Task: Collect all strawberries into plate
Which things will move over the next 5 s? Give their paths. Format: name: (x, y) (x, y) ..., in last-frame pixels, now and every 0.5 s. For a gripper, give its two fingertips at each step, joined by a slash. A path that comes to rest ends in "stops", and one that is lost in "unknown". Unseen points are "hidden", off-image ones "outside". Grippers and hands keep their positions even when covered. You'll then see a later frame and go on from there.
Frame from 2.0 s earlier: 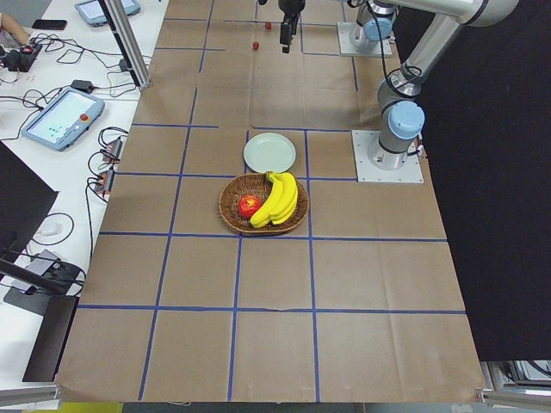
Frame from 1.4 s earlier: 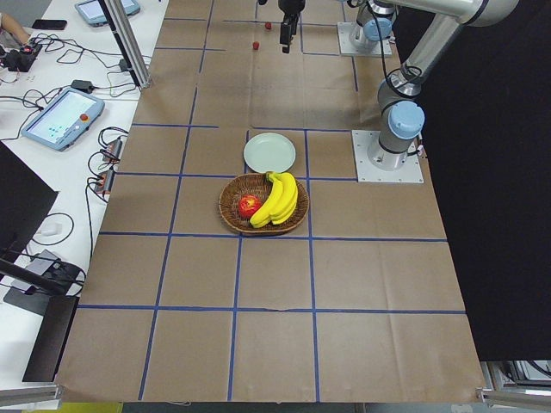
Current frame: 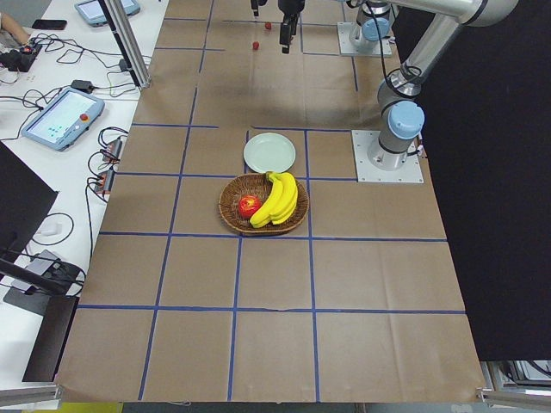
red strawberry: (256, 46) (256, 46) (256, 46) hidden hidden hidden hidden hidden (250, 88) stops
robot's left gripper: (286, 54)/(292, 37) (287, 54)/(293, 37) (287, 54)/(293, 36) (287, 53)/(293, 36) (289, 54)/(295, 37) (289, 55)/(295, 38) (289, 55)/(295, 38) (289, 55)/(295, 38) (290, 55)/(295, 38) (289, 56)/(295, 39) (276, 70)/(281, 53)
robot's right gripper: (257, 19)/(258, 8) (258, 45)/(259, 34) (258, 52)/(259, 41) (257, 50)/(257, 45) (251, 45)/(251, 41) (250, 62)/(251, 57) (251, 84)/(253, 80) (251, 88)/(254, 81) (248, 60)/(252, 49) (262, 32)/(263, 19) (282, 29)/(280, 19)

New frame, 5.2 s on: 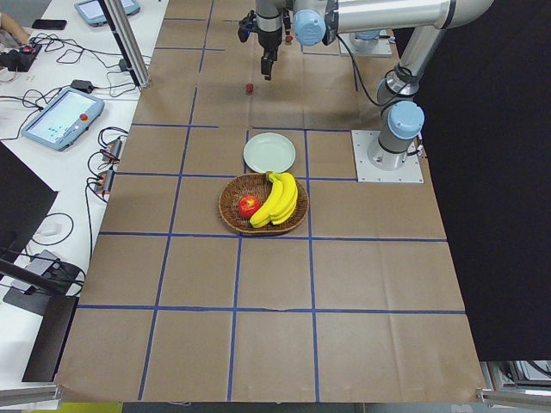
red strawberry: (250, 88) (250, 88) (250, 88) (250, 88) (250, 88) (250, 88) hidden hidden (247, 95) (267, 129) (278, 146)
red strawberry: (288, 40) hidden hidden hidden hidden hidden hidden hidden hidden (250, 75) hidden
robot's left gripper: (269, 79)/(275, 61) (255, 88)/(260, 70) (245, 90)/(251, 75) (247, 92)/(252, 77) (249, 93)/(253, 79) (249, 91)/(252, 78) (250, 94)/(253, 81) (249, 89)/(251, 83) (246, 97)/(249, 91) (269, 140)/(272, 134) (279, 158)/(282, 151)
robot's right gripper: (287, 35)/(285, 25) (294, 44)/(292, 34) (292, 44)/(291, 37) (285, 39)/(285, 35) (275, 30)/(275, 26) (264, 21)/(264, 17) (254, 25)/(254, 21) (251, 25)/(252, 22) (250, 30)/(250, 26) (250, 64)/(251, 60) (251, 89)/(252, 85)

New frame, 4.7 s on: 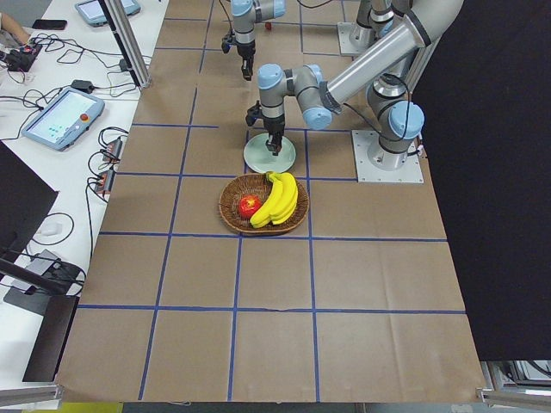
red strawberry: (250, 75) hidden hidden hidden (251, 88) (251, 88) (251, 88) (251, 88) (251, 88) (255, 98) (268, 124)
red strawberry: (268, 26) (268, 26) (268, 26) (268, 26) hidden hidden hidden (267, 25) (263, 19) (259, 24) (255, 46)
robot's left gripper: (276, 154)/(279, 148) (277, 160)/(282, 147) (273, 152)/(279, 135) (270, 127)/(273, 109) (266, 100)/(268, 83) (255, 92)/(258, 76) (252, 93)/(254, 79) (249, 94)/(252, 80) (249, 94)/(251, 83) (249, 91)/(250, 86) (256, 115)/(259, 110)
robot's right gripper: (250, 81)/(251, 76) (250, 89)/(252, 85) (246, 84)/(250, 73) (245, 48)/(247, 35) (254, 23)/(255, 12) (264, 23)/(264, 13) (268, 29)/(268, 19) (267, 29)/(267, 23) (264, 25)/(264, 22) (253, 16)/(253, 13) (249, 35)/(250, 31)

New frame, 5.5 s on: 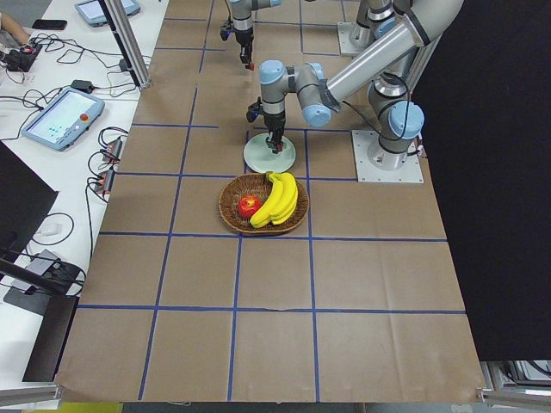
red strawberry: (251, 66) (252, 79) (253, 88) (253, 89) (252, 89) (252, 89) (252, 89) (252, 88) (254, 98) (260, 119) (267, 140)
robot's left gripper: (276, 152)/(279, 147) (279, 163)/(284, 151) (272, 148)/(276, 132) (266, 121)/(269, 104) (258, 94)/(262, 79) (250, 89)/(257, 75) (250, 93)/(257, 80) (252, 90)/(254, 86) (249, 97)/(252, 93) (264, 133)/(267, 128) (271, 155)/(274, 150)
robot's right gripper: (249, 69)/(250, 65) (251, 87)/(253, 82) (250, 88)/(253, 80) (245, 54)/(250, 43) (253, 8)/outside outside outside stops

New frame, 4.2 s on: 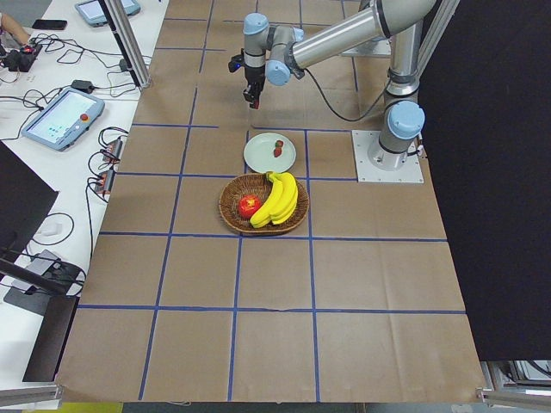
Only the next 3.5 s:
red strawberry: (256, 105) (262, 126) (269, 147) (275, 166) (277, 166) stops
robot's left gripper: (253, 108)/(257, 104) (267, 143)/(271, 138) (270, 159)/(277, 148) (266, 154)/(275, 139) (262, 121)/(268, 105) (268, 75)/(272, 58) (279, 55)/(283, 38) (283, 55)/(287, 38)

